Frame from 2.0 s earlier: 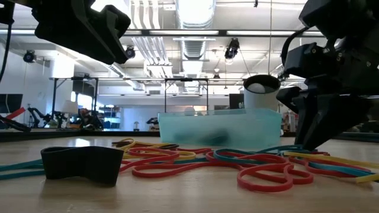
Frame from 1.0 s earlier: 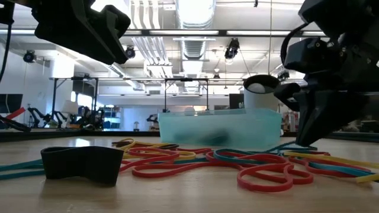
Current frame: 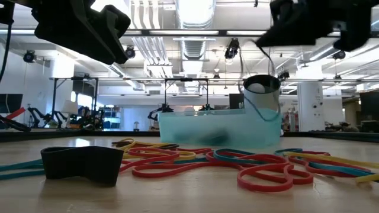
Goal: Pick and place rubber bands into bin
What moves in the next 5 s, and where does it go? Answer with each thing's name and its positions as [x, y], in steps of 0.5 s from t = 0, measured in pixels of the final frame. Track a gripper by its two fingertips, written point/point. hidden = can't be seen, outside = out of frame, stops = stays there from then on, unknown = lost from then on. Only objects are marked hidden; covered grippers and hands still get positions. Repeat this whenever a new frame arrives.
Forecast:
teal rubber band: [259, 80] [237, 74] [232, 96] hidden hidden hidden hidden hidden hidden hidden hidden
robot's left gripper: [126, 62]/[116, 61] [126, 62]/[116, 61] [126, 62]/[115, 62] [126, 62]/[116, 61] [122, 92]/[115, 96] [133, 109]/[127, 112] [136, 132]/[129, 136] [135, 134]/[128, 138] [138, 133]/[132, 136] [136, 135]/[129, 138] [135, 146]/[132, 147]
robot's right gripper: [257, 44]/[257, 44] [235, 39]/[235, 39] [232, 67]/[232, 67] [237, 80]/[237, 80] [241, 69]/[236, 70] [241, 59]/[236, 61] [242, 62]/[237, 63] stops

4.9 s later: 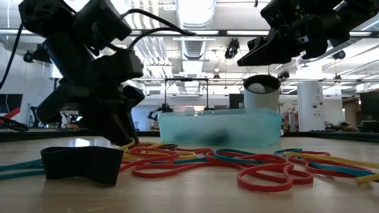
yellow rubber band: [133, 146] [134, 146] [134, 146] [134, 146] [137, 141] [147, 123] [168, 91] [180, 79] [185, 73] [180, 68] [177, 61]
red rubber band: [145, 147] [145, 147] [145, 147] [145, 147] [144, 145] [145, 139] [154, 129] [176, 124] [188, 121] [180, 121] [178, 120]
dark rubber band: [145, 145] [145, 145] [145, 145] [145, 145] [145, 144] [149, 140] [158, 135] [175, 132] [186, 131] [183, 131] [182, 130]
yellow rubber band: [153, 146] [153, 146] [153, 146] [153, 146] [153, 146] [155, 145] [161, 141] [180, 142] [194, 143] stops
robot's left gripper: [135, 147]/[131, 149] [136, 139]/[134, 140] [136, 140]/[134, 141] [134, 141]/[134, 141] [145, 130]/[145, 130] [162, 106]/[162, 106] [178, 52]/[178, 52] outside [182, 21]/[182, 21] [181, 17]/[181, 17] [179, 4]/[179, 4]
robot's right gripper: [242, 63]/[238, 64] [242, 64]/[239, 65] [242, 65]/[240, 65] [242, 65]/[240, 65] [242, 65]/[240, 65] [246, 66]/[243, 66] [262, 69]/[259, 70] [265, 72]/[262, 74] [269, 53]/[264, 56] [236, 84]/[222, 89] [208, 99]/[194, 104]

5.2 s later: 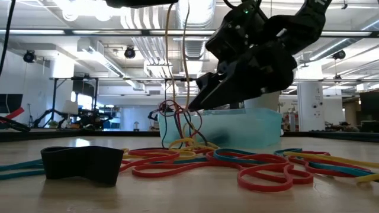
yellow rubber band: [178, 59] [176, 57] [176, 57] [176, 57] [173, 64] [158, 85] [130, 110] [157, 100] [187, 83] hidden hidden
red rubber band: [179, 120] [175, 119] [175, 121] [179, 120] [193, 114] [226, 88] [279, 62] [342, 118] [343, 144] [339, 148] [335, 151]
dark rubber band: [182, 130] [181, 129] [181, 130] [186, 127] [193, 114] [211, 80] [257, 55] [312, 106] [312, 134] [317, 140] [322, 146]
yellow rubber band: [194, 143] [194, 143] [194, 143] [197, 140] [203, 130] [233, 108] [287, 85] [343, 125] [342, 151] [335, 146] [327, 141]
robot's left gripper: outside outside outside outside [170, 19]/[170, 19] [147, 52]/[147, 52] [139, 70]/[139, 70] [168, 50]/[168, 50] [193, 44]/[193, 44] [193, 56]/[195, 56] [186, 73]/[185, 73]
robot's right gripper: [203, 105]/[190, 109] [194, 116]/[183, 118] [189, 134]/[180, 135] [189, 121]/[186, 122] [197, 98]/[197, 98] [219, 67]/[219, 67] [273, 27]/[273, 27] [322, 99]/[322, 99] [322, 137]/[319, 137] [334, 137]/[313, 139] [343, 101]/[314, 109]

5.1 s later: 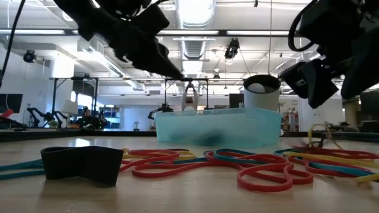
red rubber band: [335, 152] [335, 152] [335, 152] [335, 152] [335, 152] [335, 152] [335, 152] [337, 147] [343, 140] [351, 144] [351, 149]
dark rubber band: [323, 147] [328, 150] [332, 150] [332, 150] [332, 150] [332, 150] [333, 149] [336, 140] [341, 128] [350, 135] [355, 147]
yellow rubber band: [326, 140] [315, 146] [314, 149] [314, 149] [314, 149] [314, 149] [314, 149] [315, 149] stops
robot's left gripper: [181, 79]/[178, 78] [142, 111]/[130, 111] [130, 149]/[119, 153] [137, 138]/[126, 140] [135, 127]/[119, 125] [124, 112]/[104, 108] [120, 116]/[98, 113] [120, 116]/[99, 113] [119, 117]/[98, 115] stops
robot's right gripper: [344, 97]/[315, 106] [316, 53]/[292, 62] [314, 50]/[291, 59] [319, 60]/[295, 69] [325, 81]/[301, 90] [327, 141]/[302, 141] [331, 151]/[312, 150] [322, 147]/[321, 147] [331, 83]/[331, 83] [364, 136]/[364, 136] [359, 134]/[358, 134]

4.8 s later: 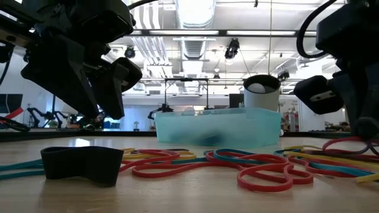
red rubber band: [352, 148] [349, 151] [346, 154] [346, 154] [346, 154] [349, 148] [352, 142] [346, 140] [326, 142] [306, 145] [294, 147]
dark rubber band: [355, 146] [355, 150] [354, 154] [354, 154] [354, 154] [349, 143] [344, 132] [336, 112] [326, 79] [315, 46] [296, 42]
yellow rubber band: [317, 151] [317, 151] [317, 151] [317, 151] [317, 151] [317, 151] [318, 151] [320, 152] [323, 153] [327, 154] [329, 154]
robot's left gripper: [118, 119]/[97, 117] [118, 119]/[97, 117] [118, 119]/[96, 117] [118, 119]/[96, 117] [118, 120]/[96, 118] [118, 120]/[96, 118] [117, 120]/[96, 118] [118, 120]/[96, 117] [118, 119]/[97, 117] [119, 118]/[98, 116] [126, 113]/[104, 110]
robot's right gripper: [360, 136]/[360, 136] [363, 136]/[356, 137] [367, 141]/[357, 142] [360, 149]/[349, 149] [362, 149]/[348, 149] [360, 168]/[349, 168] [353, 136]/[353, 136] [329, 69]/[329, 69] [304, 29]/[304, 29] [351, 1]/[351, 2] [280, 12]/[280, 12]

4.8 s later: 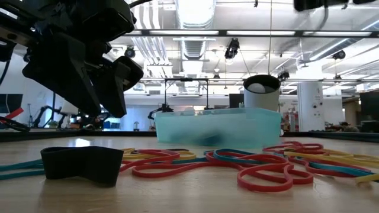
red rubber band: [294, 147] [294, 146] [294, 146] [294, 146] [294, 146] [294, 146] [294, 146] [285, 128] [270, 99] [257, 65] [239, 89]
dark rubber band: [309, 27] [276, 64] [243, 102] hidden hidden hidden hidden hidden hidden hidden hidden
robot's left gripper: [120, 117]/[99, 115] [146, 102]/[131, 103] [154, 98]/[142, 100] stops
robot's right gripper: outside [250, 39]/[250, 39] [228, 86]/[228, 85] [232, 87]/[230, 86] [293, 96]/[282, 98] [293, 134]/[285, 133] [291, 148]/[284, 147] [284, 141]/[284, 140] [280, 86]/[280, 86] [247, 36]/[247, 36] [228, 73]/[228, 73]

